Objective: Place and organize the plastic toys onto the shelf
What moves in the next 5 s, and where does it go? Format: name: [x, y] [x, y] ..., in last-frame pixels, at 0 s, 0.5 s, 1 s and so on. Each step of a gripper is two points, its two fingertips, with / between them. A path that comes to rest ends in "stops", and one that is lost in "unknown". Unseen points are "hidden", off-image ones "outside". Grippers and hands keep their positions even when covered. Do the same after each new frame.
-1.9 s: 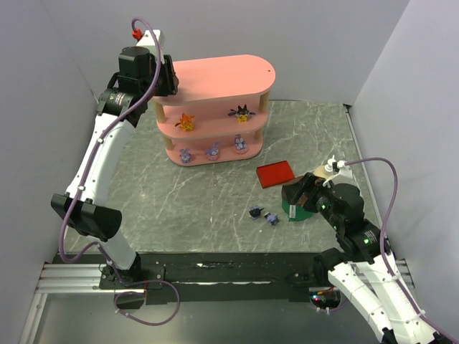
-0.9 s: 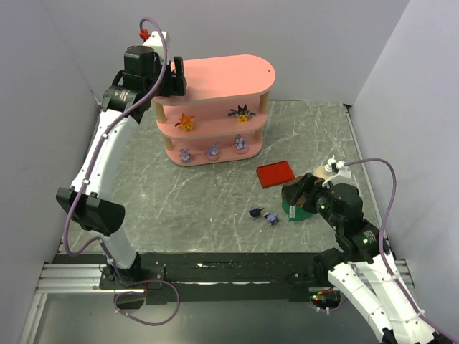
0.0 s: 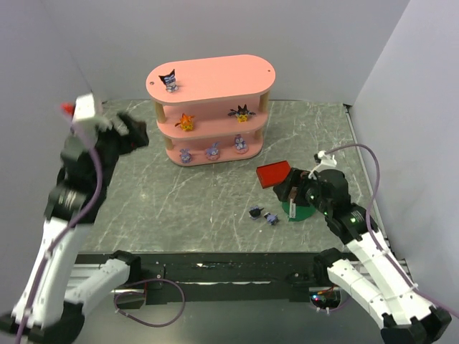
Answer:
black-eared striped figurine: [256, 212] [256, 212] hidden hidden hidden [255, 212] hidden hidden hidden hidden [195, 208]
robot's left gripper: [115, 129]/[144, 122] [143, 179]/[165, 175] [150, 183]/[171, 181] [150, 183]/[171, 180] [149, 183]/[170, 179] [150, 183]/[171, 180] [150, 183]/[171, 181] [150, 183]/[171, 181] [150, 184]/[172, 181] [150, 184]/[171, 181] [137, 185]/[158, 179]
robot's right gripper: [274, 188]/[295, 191] [243, 207]/[267, 208] [242, 207]/[263, 219] [249, 202]/[264, 220] [246, 203]/[259, 216] [246, 207]/[256, 213] [212, 212]/[221, 206] [205, 222]/[210, 213] [205, 228]/[213, 208] [203, 215]/[219, 198] [177, 205]/[197, 196]

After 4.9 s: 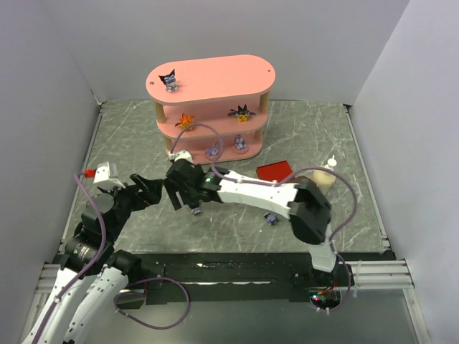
black-eared striped figurine: [195, 208] hidden hidden hidden [204, 226] [202, 225] [200, 223] [196, 220] [193, 216] [184, 204] hidden
robot's left gripper: [140, 185]/[161, 179] [130, 186]/[152, 178] [132, 186]/[154, 178] [160, 186]/[180, 186] [186, 192]/[195, 204] [195, 204]/[199, 211] [196, 209]/[198, 212] [198, 212]/[199, 213] [196, 207]/[196, 207] [182, 192]/[182, 192] [162, 189]/[162, 189]
robot's right gripper: [177, 202]/[197, 192] [189, 213]/[202, 207] [192, 211]/[200, 208] [198, 224]/[200, 217] [210, 239]/[207, 230] [206, 236]/[204, 227] [205, 236]/[203, 227] [200, 233]/[199, 224] [200, 226]/[201, 216] [199, 209]/[215, 187] [168, 212]/[185, 192]

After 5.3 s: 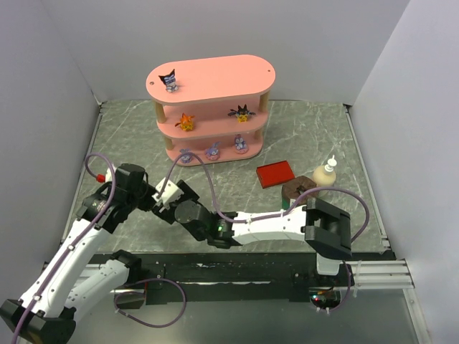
black-eared striped figurine: hidden hidden hidden [190, 206] [184, 213] [183, 213] [182, 213] [185, 219] [190, 226] stops
robot's left gripper: [162, 193]/[162, 193] [163, 192]/[163, 192] [162, 197]/[166, 190] [136, 190]/[151, 173] [147, 194]/[167, 187] [149, 192]/[169, 187] [151, 192]/[170, 188] [162, 197]/[181, 194] [170, 212]/[185, 206] [179, 221]/[186, 218] [183, 220]/[186, 219]
robot's right gripper: [162, 202]/[177, 187] [163, 202]/[176, 188] [167, 203]/[177, 192] [184, 212]/[192, 202] [179, 217]/[187, 207] [176, 218]/[184, 211] [174, 220]/[181, 214] [180, 231]/[186, 223] [183, 236]/[186, 225] stops

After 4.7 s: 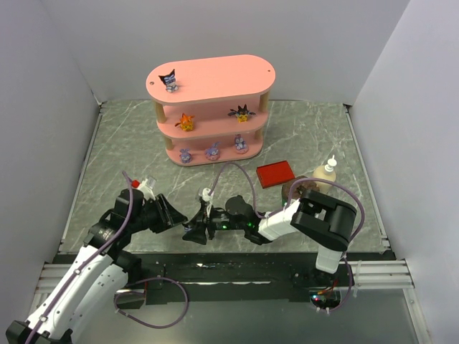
black-eared striped figurine: [189, 226] [189, 226] [189, 225] [190, 225] [190, 226] [186, 224] [181, 223] [176, 223] stops
robot's left gripper: [180, 221]/[186, 218] [184, 220]/[186, 219] [183, 221]/[186, 219] [186, 221]/[186, 221] [187, 220]/[187, 220] [181, 217]/[181, 217] [168, 218]/[168, 218] [165, 219]/[166, 219] stops
robot's right gripper: [183, 237]/[186, 226] [183, 237]/[186, 226] [182, 234]/[186, 223] [186, 237]/[190, 227] [185, 236]/[191, 225] [188, 231]/[200, 215] [191, 220]/[205, 206] [191, 219]/[207, 207] [171, 235]/[188, 219] [165, 232]/[182, 220] [169, 226]/[181, 218]

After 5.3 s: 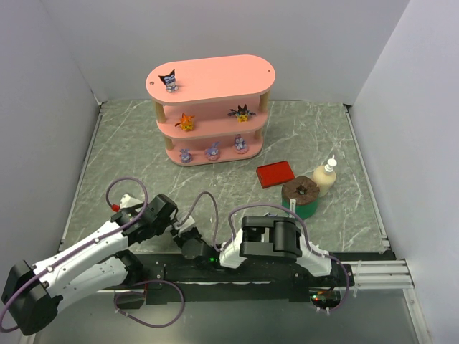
black-eared striped figurine: [174, 226] [181, 225] [193, 180] [206, 125] [204, 96] [205, 79] [207, 79] stops
robot's left gripper: [166, 219]/[166, 219] [158, 229]/[170, 208] [146, 209]/[163, 192] [149, 205]/[169, 193] stops
robot's right gripper: [174, 225]/[181, 221] [180, 226]/[187, 221] [186, 186]/[194, 182] [197, 135]/[206, 131] [195, 97]/[205, 93] [204, 84]/[213, 81] [204, 85]/[213, 82] [205, 86]/[215, 83] stops

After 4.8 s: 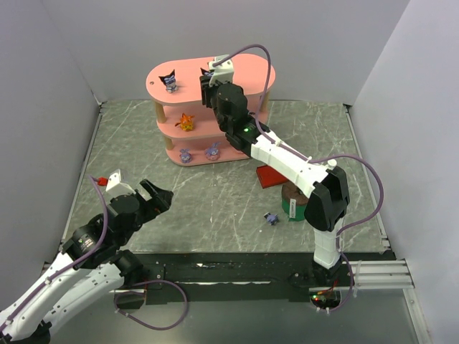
robot's right gripper: [205, 84]/[217, 81] [204, 84]/[222, 81] [203, 85]/[226, 80] [203, 92]/[227, 85] [209, 102]/[235, 95] [240, 148]/[264, 144] [245, 199]/[263, 198] [258, 220]/[277, 220] [262, 220]/[284, 221] [264, 217]/[277, 216] [266, 216]/[275, 216]

